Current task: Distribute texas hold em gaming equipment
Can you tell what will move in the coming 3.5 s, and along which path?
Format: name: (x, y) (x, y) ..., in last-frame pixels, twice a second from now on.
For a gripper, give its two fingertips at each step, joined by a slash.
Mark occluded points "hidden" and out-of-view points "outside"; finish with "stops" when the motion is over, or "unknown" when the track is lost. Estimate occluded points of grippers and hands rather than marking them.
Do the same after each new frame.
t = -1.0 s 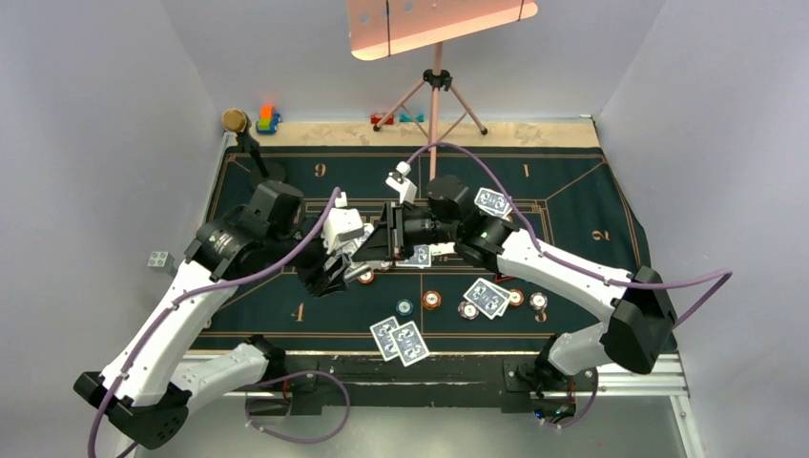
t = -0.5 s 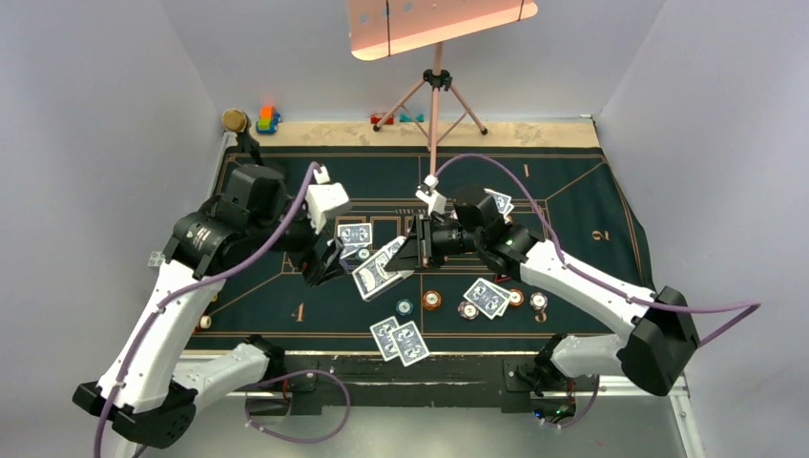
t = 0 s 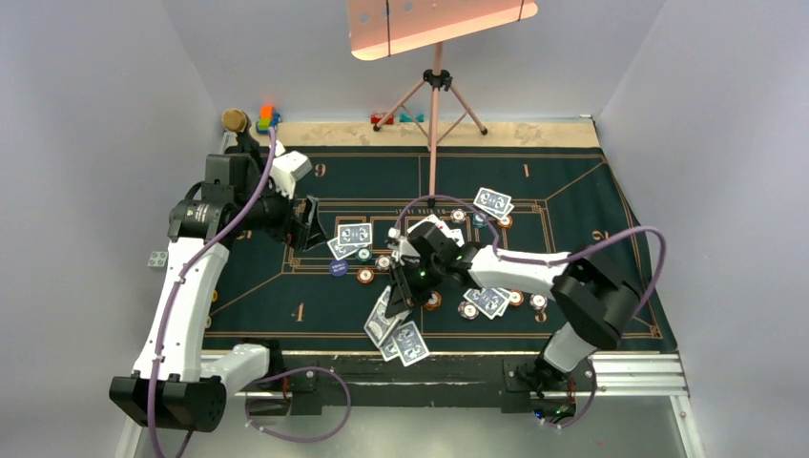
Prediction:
robot's left gripper: (297, 218)/(326, 236) (289, 216)/(321, 231) (276, 208)/(312, 218) (279, 205)/(313, 212) (276, 214)/(310, 220) (270, 211)/(305, 214) stops
robot's right gripper: (388, 314)/(390, 314) (383, 327)/(397, 323) (400, 297)/(426, 285) (516, 173)/(553, 186) (538, 201)/(574, 214) (544, 194)/(579, 208) (535, 206)/(571, 216) (539, 192)/(574, 200)

